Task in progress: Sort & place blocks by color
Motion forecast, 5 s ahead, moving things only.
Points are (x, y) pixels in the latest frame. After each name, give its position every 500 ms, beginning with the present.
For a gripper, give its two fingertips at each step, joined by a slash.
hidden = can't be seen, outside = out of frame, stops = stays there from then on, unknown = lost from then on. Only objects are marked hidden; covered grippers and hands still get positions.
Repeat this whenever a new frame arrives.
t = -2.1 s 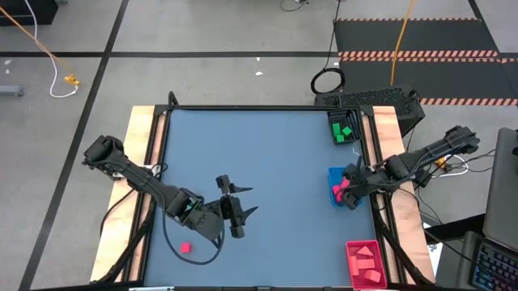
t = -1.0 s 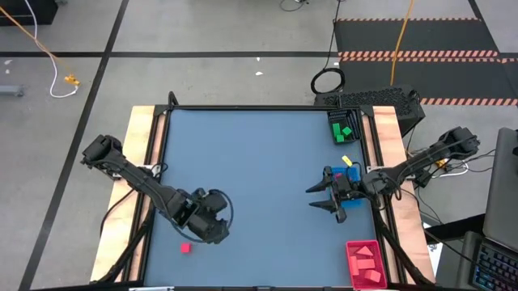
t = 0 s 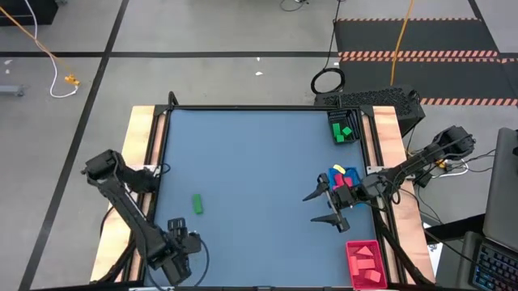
red cube: hidden hidden hidden hidden hidden hidden hidden (264, 200) (281, 193) (289, 190) (295, 183)
robot's left gripper: (187, 239)/(188, 256) (186, 239)/(186, 255) (186, 238)/(186, 254) (186, 240)/(186, 255) (189, 248)/(189, 255) (196, 245)/(197, 252) (224, 233)/(224, 240) (257, 201)/(257, 209) (282, 188)/(282, 195) (289, 186)/(290, 193) (295, 184)/(295, 192)
robot's right gripper: (311, 218)/(304, 200) (311, 218)/(304, 200) (311, 218)/(303, 200) (311, 218)/(303, 200) (310, 217)/(303, 198) (310, 215)/(303, 197) (308, 212)/(302, 194) (303, 200)/(300, 184) (294, 195)/(291, 183) (293, 194)/(289, 183) (294, 184)/(290, 173)

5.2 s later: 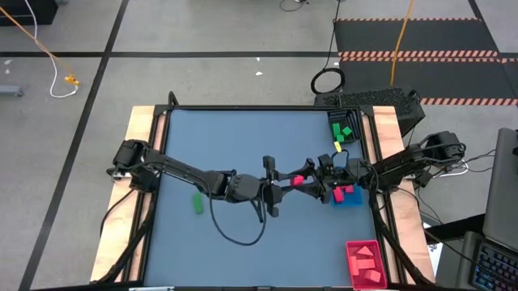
red cube: (297, 181) (299, 184) (298, 184) (297, 184) (295, 180) (302, 172) (320, 167) (331, 168) (338, 171) (344, 184) (349, 197)
robot's left gripper: (296, 178)/(296, 186) (298, 183)/(298, 190) (297, 180)/(297, 189) (296, 178)/(296, 187) (292, 175)/(292, 184) (280, 168)/(281, 176) stops
robot's right gripper: (294, 186)/(289, 176) (295, 187)/(289, 175) (295, 186)/(290, 176) (294, 184)/(291, 178) (290, 179)/(288, 173) (294, 174)/(294, 168) (315, 167)/(317, 161) (326, 168)/(328, 163) (334, 173)/(334, 168) (352, 186)/(351, 181) (353, 188)/(353, 182)

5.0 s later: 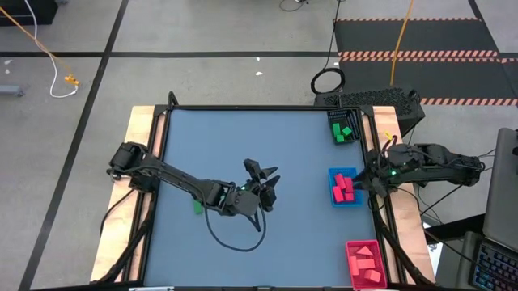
long green block: (197, 204) (197, 204) (197, 204) (197, 204) hidden hidden (220, 204) (224, 205) (227, 204) (229, 203) (238, 195)
robot's left gripper: (277, 168)/(279, 176) (272, 172)/(275, 181) (230, 189)/(232, 197) (199, 199)/(205, 205) (189, 203)/(196, 207) (203, 203)/(210, 207) (214, 205)/(221, 208) (218, 201)/(224, 204) (220, 199)/(226, 201) (220, 200)/(225, 203) (239, 194)/(242, 197)
robot's right gripper: (353, 188)/(353, 182) (337, 186)/(332, 178) (314, 187)/(309, 177) (306, 199)/(300, 189) (316, 203)/(309, 192) stops

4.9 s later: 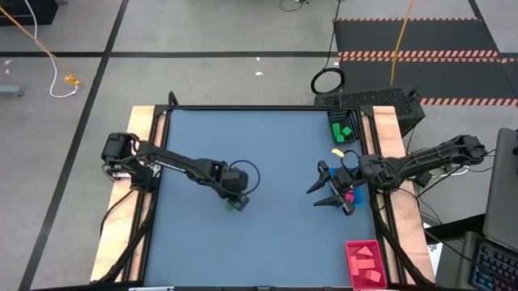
long green block: (231, 202) (266, 169) (286, 161) (302, 158) (300, 158) (297, 154) (299, 158) (299, 159) (303, 161) (316, 149) hidden
robot's left gripper: (234, 197)/(237, 200) (270, 167)/(272, 171) (292, 153)/(294, 158) (303, 156)/(305, 161) (301, 156)/(303, 161) (297, 150)/(300, 154) (299, 154)/(302, 159) (299, 155)/(302, 160) (299, 157)/(302, 163) (295, 156)/(298, 162) (276, 144)/(279, 150)
robot's right gripper: (314, 204)/(308, 193) (308, 195)/(304, 183) (303, 181)/(303, 169) (296, 174)/(297, 163) (296, 172)/(298, 162) (297, 166)/(301, 156) (297, 165)/(301, 155) (294, 164)/(297, 157) (293, 162)/(294, 160) (304, 153)/(306, 150) (330, 123)/(332, 122)

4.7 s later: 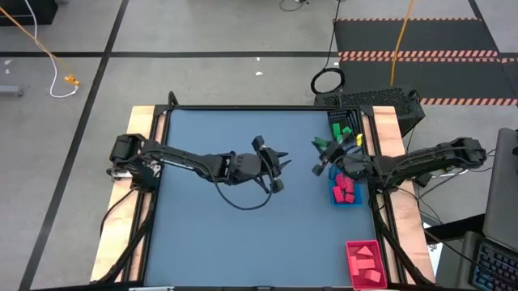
long green block: (321, 142) hidden hidden hidden hidden hidden (349, 138) stops
robot's left gripper: (289, 154)/(291, 160) (268, 138)/(271, 143) (260, 130)/(263, 135) (257, 129)/(260, 134) (268, 139)/(270, 145) (269, 143)/(270, 150) (260, 148)/(261, 154) (251, 154)/(252, 160) (229, 147)/(229, 150) (207, 154)/(207, 154) (206, 161)/(206, 161)
robot's right gripper: (312, 142)/(313, 140) (336, 120)/(338, 118) (337, 120)/(342, 118) (328, 126)/(338, 120) (308, 142)/(312, 135) (303, 172)/(302, 161) (303, 182)/(302, 170) (304, 179)/(303, 167) (307, 173)/(307, 172) (321, 170)/(321, 170) (327, 174)/(327, 174)

